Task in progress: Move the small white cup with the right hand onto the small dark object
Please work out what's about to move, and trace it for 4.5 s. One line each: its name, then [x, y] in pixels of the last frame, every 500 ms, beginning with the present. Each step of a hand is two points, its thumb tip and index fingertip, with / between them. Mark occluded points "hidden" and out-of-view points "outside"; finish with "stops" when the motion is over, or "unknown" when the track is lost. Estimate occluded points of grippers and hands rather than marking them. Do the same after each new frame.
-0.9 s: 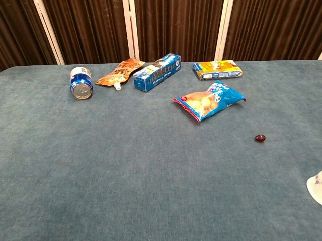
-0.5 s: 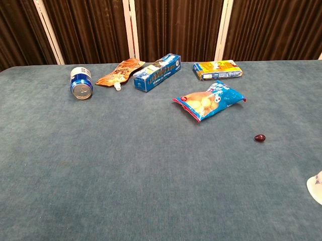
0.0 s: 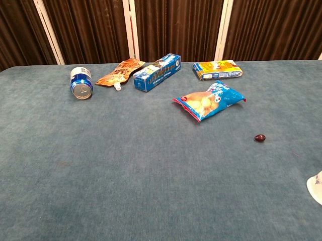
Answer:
white paper cup with flower print: [316, 188] [316, 188] [316, 188] [318, 197] [311, 158] [286, 136] [271, 127] [267, 126] [265, 128] [265, 128]
right robot hand: outside outside outside outside [321, 148]/[309, 131] [291, 137]/[282, 121] [273, 129]/[265, 114] [272, 129]/[262, 100] [273, 130]/[261, 87] outside

